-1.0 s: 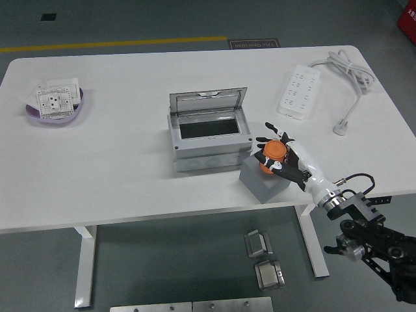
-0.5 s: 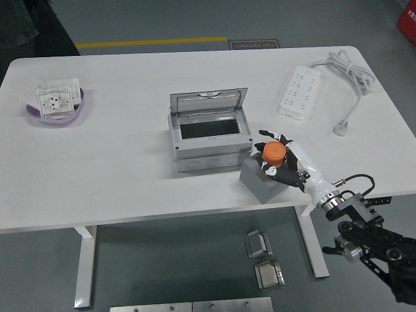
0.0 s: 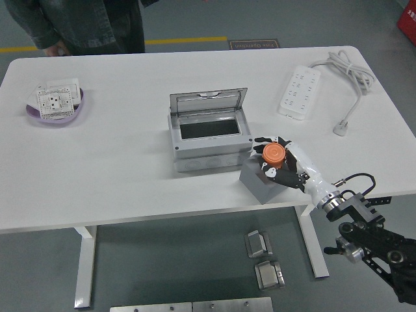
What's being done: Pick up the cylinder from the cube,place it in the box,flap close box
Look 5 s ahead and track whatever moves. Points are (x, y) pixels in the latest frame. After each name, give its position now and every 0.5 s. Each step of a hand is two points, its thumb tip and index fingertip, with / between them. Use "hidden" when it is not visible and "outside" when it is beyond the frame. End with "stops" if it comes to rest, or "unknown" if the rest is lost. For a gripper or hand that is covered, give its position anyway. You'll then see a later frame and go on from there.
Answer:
orange cylinder: (273, 159) (273, 150) (249, 125) (220, 114) (210, 112) (212, 110) (215, 115) (204, 128) stops
white and black robot hand: (263, 166)/(255, 140) (262, 158)/(253, 137) (236, 135)/(225, 115) (210, 126)/(199, 101) (202, 125)/(192, 97) (204, 123)/(194, 96) (199, 122)/(185, 91) (198, 125)/(183, 87) (187, 104)/(174, 59) (192, 104)/(182, 61) (203, 126)/(193, 85)
human hand on the left: (69, 54)/(60, 60) (98, 47)/(93, 49) (125, 36)/(121, 38) (128, 40)/(125, 41) (124, 40)/(120, 41) (125, 36)/(122, 38) (126, 37)/(123, 39) (126, 38)/(123, 40) (126, 38)/(123, 40) (126, 37)/(122, 39) (122, 28)/(119, 31)
human hand on the right: outside (190, 55)/(192, 62) (197, 78)/(199, 92) (199, 83)/(202, 99) (198, 79)/(201, 96) (198, 78)/(201, 95) (198, 77)/(202, 95) (199, 78)/(202, 101) (198, 77)/(202, 97) (199, 79)/(202, 102) (199, 81)/(202, 104)

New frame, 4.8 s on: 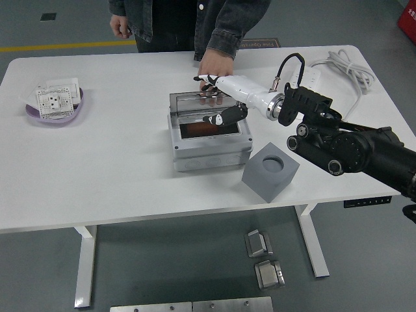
gray box with transparent flap: (210, 131) (211, 139) stops
white and black robot hand: (203, 119)/(194, 79) (203, 137)/(192, 95) (213, 150)/(204, 111) (246, 134)/(242, 94) (324, 106)/(325, 68) (372, 88)/(374, 54) (371, 90)/(368, 59) (359, 97)/(356, 67) (351, 99)/(349, 71) (359, 95)/(357, 67) (359, 88)/(355, 58)
human hand on the left: (125, 35)/(121, 38) (118, 18)/(117, 21) (67, 10)/(68, 14) outside outside outside outside outside outside outside outside
human hand on the right: (200, 79)/(202, 104) (197, 83)/(202, 103) (190, 84)/(202, 107) outside outside outside outside outside outside outside outside

